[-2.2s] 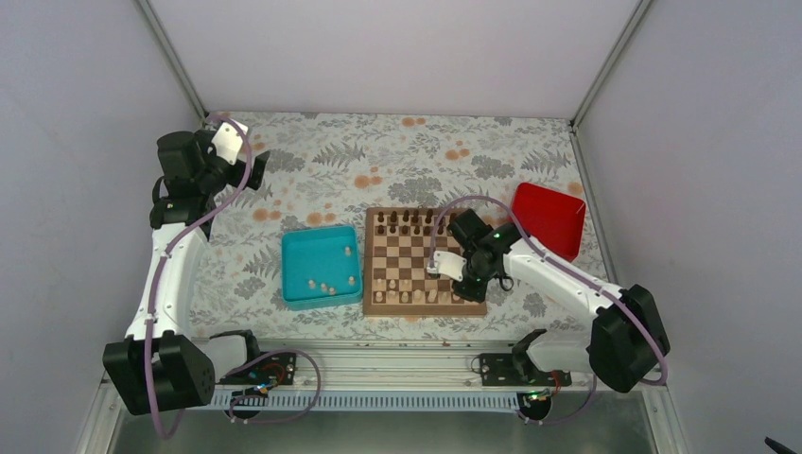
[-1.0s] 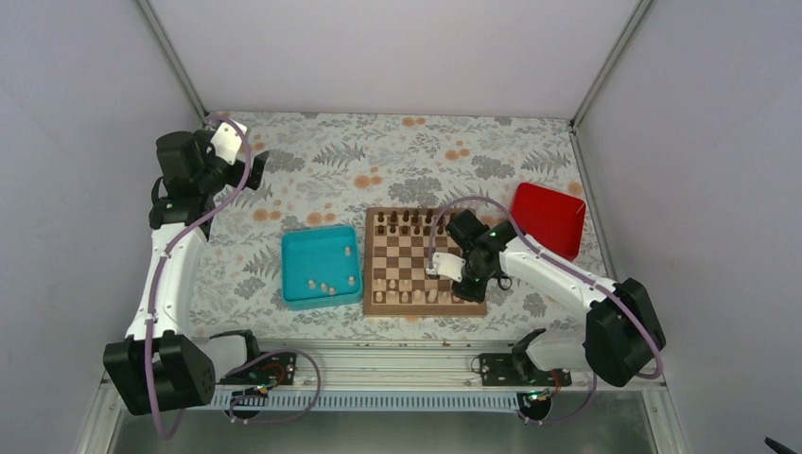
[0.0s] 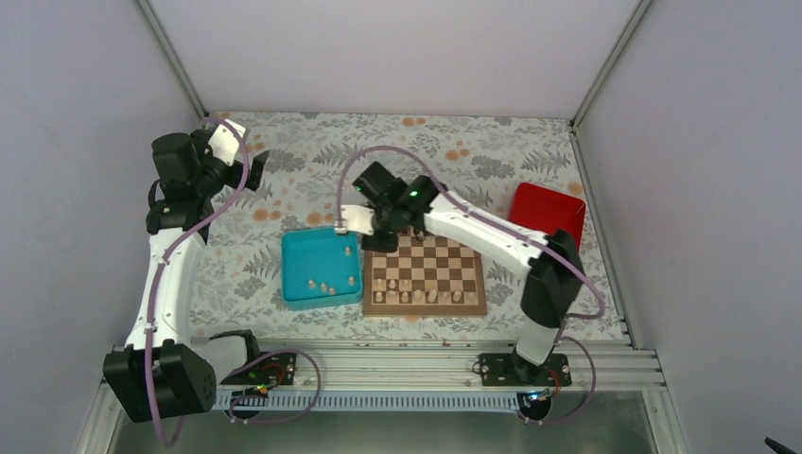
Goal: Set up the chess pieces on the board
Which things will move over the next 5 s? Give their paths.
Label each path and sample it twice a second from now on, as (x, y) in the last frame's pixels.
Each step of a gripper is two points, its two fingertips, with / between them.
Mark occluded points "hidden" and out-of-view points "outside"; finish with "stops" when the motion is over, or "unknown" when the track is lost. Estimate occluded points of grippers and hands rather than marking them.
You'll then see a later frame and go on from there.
robot's right gripper: (364, 248)/(365, 230) (311, 274)/(309, 257) (310, 281)/(308, 267) (311, 283)/(309, 271) (310, 286)/(309, 278) (310, 282)/(309, 280) (331, 240)/(331, 238) (405, 246)/(405, 244) (417, 271)/(418, 270) (415, 275)/(415, 273) (417, 281)/(417, 279)

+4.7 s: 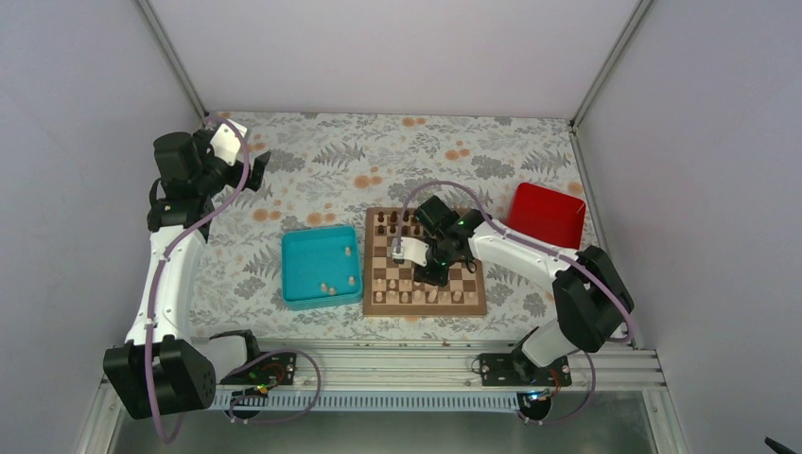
robot's right gripper: (416, 278)/(417, 276) (418, 282)/(418, 280) (418, 282)/(418, 279) (418, 282)/(418, 279) (416, 280)/(417, 277) (415, 282)/(416, 273) (398, 252)/(400, 238) (345, 254)/(344, 237) (344, 255)/(342, 239) (348, 257)/(346, 244) (349, 259)/(347, 247)

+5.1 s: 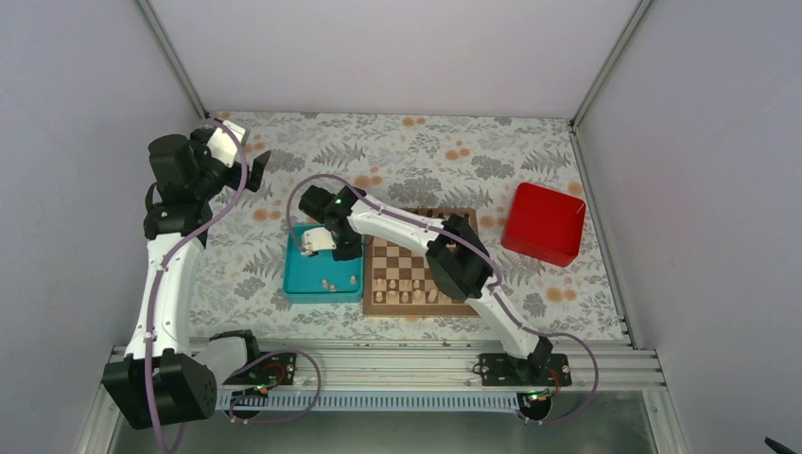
robot's right gripper: (347, 257)/(345, 243) (351, 266)/(347, 249) (352, 261)/(348, 244) (354, 258)/(351, 242) (355, 253)/(353, 245) (350, 244)/(350, 241) (382, 223)/(382, 219) (433, 263)/(433, 260) (429, 272)/(429, 269) (430, 276)/(430, 273) (430, 280)/(431, 277)

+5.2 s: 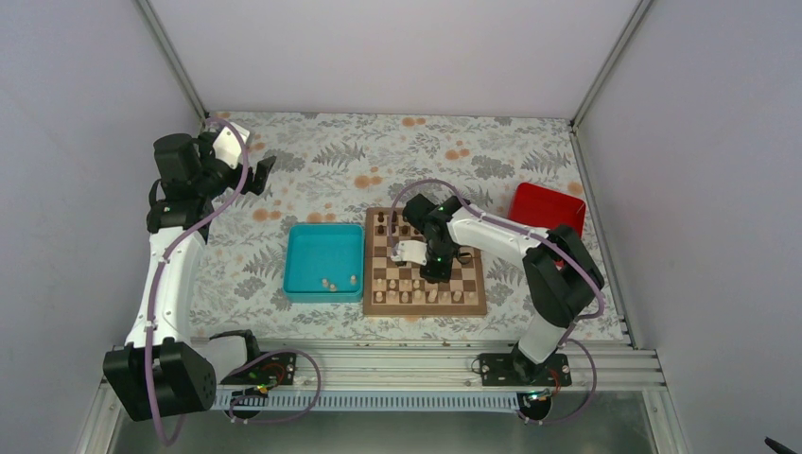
teal tray: (325, 263) (325, 263) (325, 263) (325, 263) (325, 263) (325, 263) (317, 264) (297, 270) (281, 275) stops
light wooden pawn: (325, 282) (325, 282) (325, 282) (325, 282) (325, 282) (325, 282) (319, 283) (302, 288) (289, 291) stops
light wooden pawn: (333, 287) (333, 287) (333, 287) (333, 287) (333, 287) (333, 287) (327, 287) (311, 289) (297, 291) (296, 292) hidden
light wooden pawn: (353, 278) (353, 278) (353, 278) (353, 278) (353, 278) (353, 278) (346, 277) (328, 276) (314, 276) (312, 277) hidden
robot's left gripper: (234, 136)/(274, 158) (234, 136)/(274, 158) (234, 136)/(274, 158) (236, 135)/(275, 158) (252, 150)/(264, 159) (255, 185)/(255, 185) (236, 194)/(236, 194) (235, 199)/(235, 199) (229, 220)/(229, 220) (233, 241)/(234, 241) (232, 249)/(232, 249)
robot's right gripper: (431, 281)/(432, 277) (432, 284)/(433, 280) (431, 285)/(432, 279) (428, 276)/(431, 263) (391, 212)/(392, 210) (367, 240)/(367, 240) (357, 237)/(357, 236) (340, 244)/(340, 242) (314, 242)/(314, 241) (339, 275)/(339, 274) (330, 302)/(330, 301)

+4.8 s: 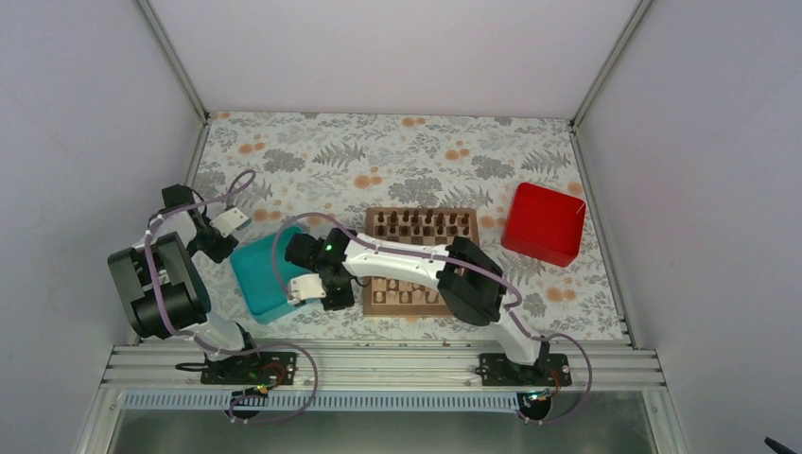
teal tray: (278, 273) (276, 268) (273, 240) (286, 238) (286, 238) (286, 237) (286, 236) (289, 230) (291, 231) (288, 242) (286, 241)
light wooden pawn: (286, 290) hidden hidden hidden hidden hidden hidden hidden hidden hidden (292, 228)
robot's left gripper: (232, 245)/(232, 245) (231, 252)/(232, 252) (231, 254)/(231, 254) (247, 257)/(247, 258) (211, 206)/(211, 206) (241, 184)/(241, 184) (252, 188)/(252, 188) (256, 214)/(256, 214) (253, 224)/(253, 224) (274, 258)/(274, 258) (242, 189)/(248, 195)
robot's right gripper: (334, 301)/(334, 301) (316, 290)/(316, 290) (316, 247)/(316, 246) (327, 230)/(327, 229) (320, 221)/(320, 220) (320, 267)/(320, 266) (325, 274)/(326, 273) (319, 245)/(319, 244) (329, 239)/(329, 238) (340, 243)/(340, 242) (325, 225)/(327, 216)

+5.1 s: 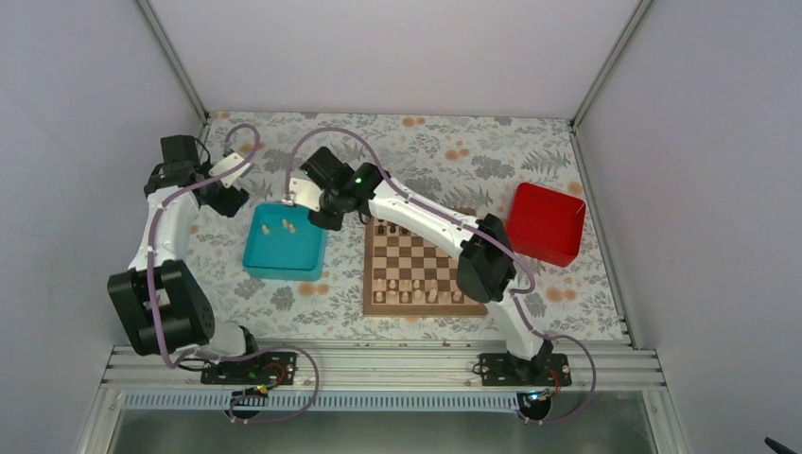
teal tray: (286, 241) (290, 243) (299, 247) (309, 250) (310, 249) stops
light wooden pawn: (292, 228) hidden hidden hidden hidden hidden hidden hidden hidden hidden (445, 285)
light wooden pawn: (284, 223) hidden hidden hidden hidden hidden (312, 229) stops
light wooden pawn: (264, 229) (270, 230) (279, 231) (289, 232) (290, 232) stops
robot's left gripper: (225, 180)/(247, 198) (232, 200)/(251, 214) (253, 215)/(268, 228) (257, 221)/(272, 234) (258, 224)/(273, 237) (261, 223)/(274, 237) (261, 223)/(274, 237) (259, 223)/(274, 236) (253, 215)/(278, 237) stops
robot's right gripper: (314, 219)/(317, 207) (299, 233)/(303, 215) (297, 239)/(301, 220) (313, 244)/(318, 225) (319, 242)/(324, 226) (317, 236)/(319, 228) (319, 234)/(319, 231) (366, 214)/(367, 212) (440, 263)/(441, 261) (450, 276)/(451, 274) (444, 281)/(445, 279)

